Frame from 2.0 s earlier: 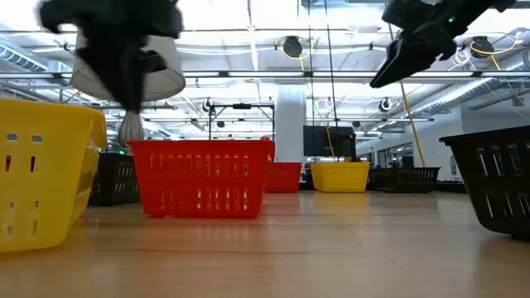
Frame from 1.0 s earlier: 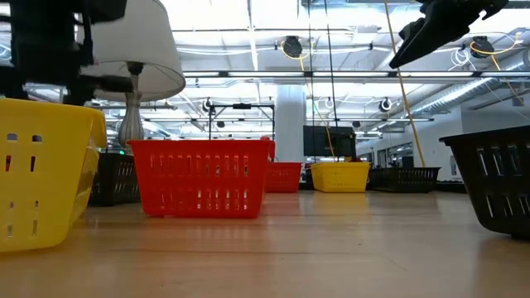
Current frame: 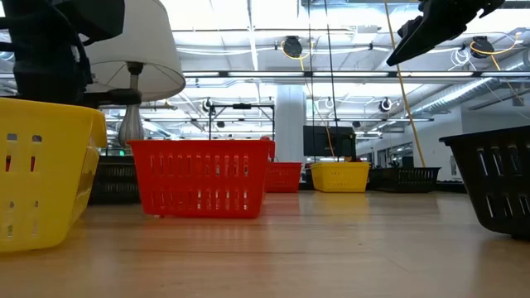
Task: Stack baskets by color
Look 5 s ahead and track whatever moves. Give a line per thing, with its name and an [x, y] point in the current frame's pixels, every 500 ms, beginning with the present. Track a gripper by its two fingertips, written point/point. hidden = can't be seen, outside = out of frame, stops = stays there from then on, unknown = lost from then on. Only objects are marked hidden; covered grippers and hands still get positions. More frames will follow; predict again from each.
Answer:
black plastic basket: [116, 180] [131, 167] [192, 112] [240, 75] [267, 74] [280, 77] [291, 79] [303, 82] [306, 84] stops
robot's left gripper: [74, 172]/[65, 174] [95, 164]/[94, 164] [169, 105]/[168, 106] [223, 74]/[222, 75] [246, 79]/[246, 80] [263, 92]/[262, 94] [279, 89]/[279, 89] [280, 89]/[279, 89] [280, 88]/[279, 90] [284, 84]/[283, 85] [284, 83]/[283, 85]
robot's right gripper: [399, 54]/[391, 60] [399, 54]/[390, 60] [369, 55]/[364, 58] [346, 23]/[339, 23] outside [349, 32]/[338, 27] [346, 42]/[334, 37] [338, 44]/[328, 41] [332, 63]/[323, 57] [336, 71]/[325, 66] [335, 74]/[325, 69]

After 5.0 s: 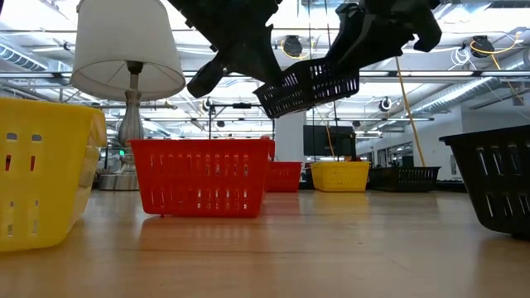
black plastic basket: [308, 87] [312, 82] [319, 73] [342, 62] [373, 53] [391, 56] [393, 80] [395, 105] [397, 125] [398, 138] [399, 146]
robot's left gripper: [284, 83]/[283, 85] [286, 80]/[285, 82] [290, 51]/[286, 70] [269, 18]/[275, 26] [253, 46]/[256, 48] [254, 48]/[257, 49] [257, 43]/[261, 44] [257, 44]/[261, 45] [257, 44]/[261, 45] [259, 42]/[262, 44] [266, 31]/[268, 34]
robot's right gripper: [335, 74]/[325, 69] [333, 74]/[330, 72] [333, 71]/[333, 71] [356, 52]/[356, 52] [389, 41]/[388, 41] [409, 41]/[409, 41] [401, 49]/[401, 48] [398, 92]/[397, 92] [407, 115]/[407, 115] [404, 126]/[404, 126] [403, 137]/[403, 137]

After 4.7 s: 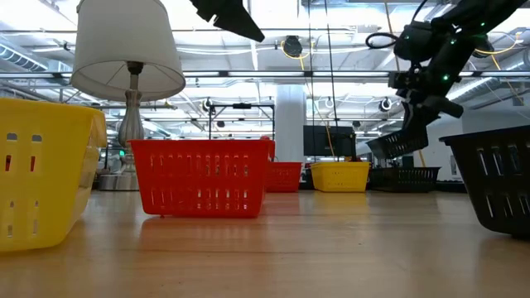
black plastic basket: [398, 143] [399, 148] [400, 152] [402, 159] [403, 168] [404, 176] stops
robot's left gripper: [262, 37]/[264, 40] [268, 27]/[270, 31] [272, 26]/[274, 29] [272, 27]/[274, 30] [272, 27]/[274, 30] [272, 27]/[274, 30] [272, 27]/[274, 29] [271, 27]/[273, 30] [271, 28]/[273, 30] [268, 34]/[270, 35] [248, 48]/[250, 46]
robot's right gripper: [403, 134]/[403, 134] [405, 140]/[405, 140] [407, 143]/[406, 143] [408, 144]/[406, 143] [409, 144]/[405, 141] [412, 146]/[410, 145] [420, 161]/[420, 161] [413, 170]/[413, 170] [410, 169]/[410, 169] [395, 132]/[395, 132] [387, 81]/[387, 81]

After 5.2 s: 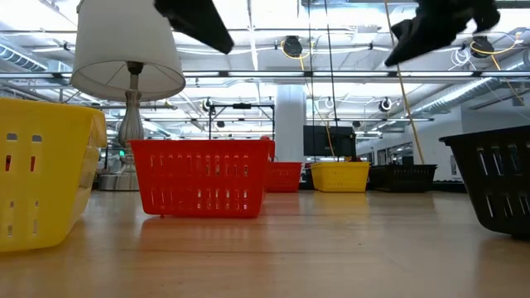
black plastic basket: [523, 182] [523, 182] [523, 182] [523, 182] [523, 182] [523, 182] [523, 182] [519, 180] [476, 117] [417, 78] [363, 91]
robot's left gripper: [231, 51]/[233, 47] [188, 56]/[184, 47] [167, 59]/[161, 48] [225, 49]/[220, 37] outside [516, 44]/outside outside [504, 135]/[502, 145] [471, 98]/[471, 99] [358, 44]/[358, 45] [334, 70]/[333, 70]
robot's right gripper: [388, 62]/[388, 62] [390, 38]/[390, 38] [393, 41]/[393, 41] [394, 41]/[394, 41] [405, 54]/[405, 54] [406, 55]/[406, 55] [405, 54]/[405, 54] [404, 53]/[404, 53] [405, 54]/[405, 54] [414, 56]/[408, 58] [419, 53]/[405, 59]

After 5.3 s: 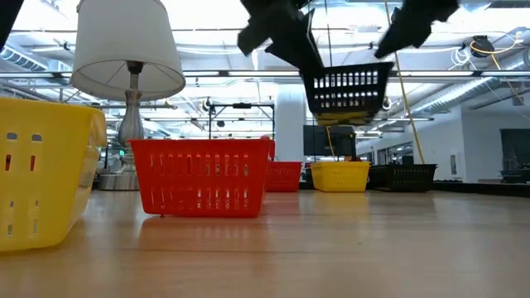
black plastic basket: [346, 93] [332, 84] [328, 77] [329, 85] [326, 87] [323, 87] [322, 87] [326, 85] [339, 83] [374, 83] [385, 104]
robot's left gripper: [323, 75]/[323, 75] [314, 70]/[314, 71] [315, 66]/[316, 66] [315, 75]/[315, 75] [309, 74]/[309, 75] [309, 76]/[309, 76] [309, 75]/[309, 77] [312, 72]/[314, 80] [297, 19]/[304, 27] [220, 19]/[224, 21] [217, 21]/[222, 22]
robot's right gripper: [380, 48]/[377, 55] [355, 42]/[361, 48] [347, 58]/[354, 64] [345, 64]/[352, 70] [351, 65]/[358, 72] [346, 67]/[353, 74] [340, 70]/[346, 76] [344, 73]/[344, 74] [358, 68]/[358, 69] [391, 66]/[392, 66] [400, 87]/[400, 87]

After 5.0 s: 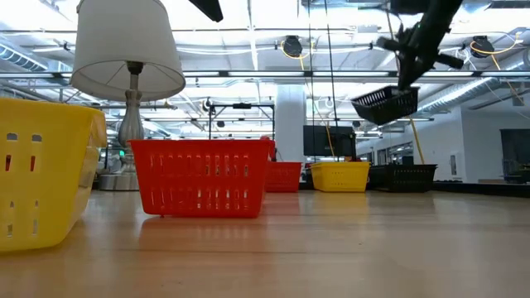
black plastic basket: [385, 104] [389, 123] [390, 129] [391, 138] [395, 145] [395, 148] [395, 149] [397, 150] [397, 152] [399, 163] [402, 174]
robot's right gripper: [400, 87]/[400, 87] [402, 105]/[403, 105] [403, 111]/[404, 111] [405, 117]/[405, 117] [407, 126]/[408, 126] [405, 131]/[407, 131] [405, 131]/[407, 131] [407, 131]/[409, 131] [406, 131]/[408, 131] [404, 141]/[412, 141] [406, 141]/[408, 141]

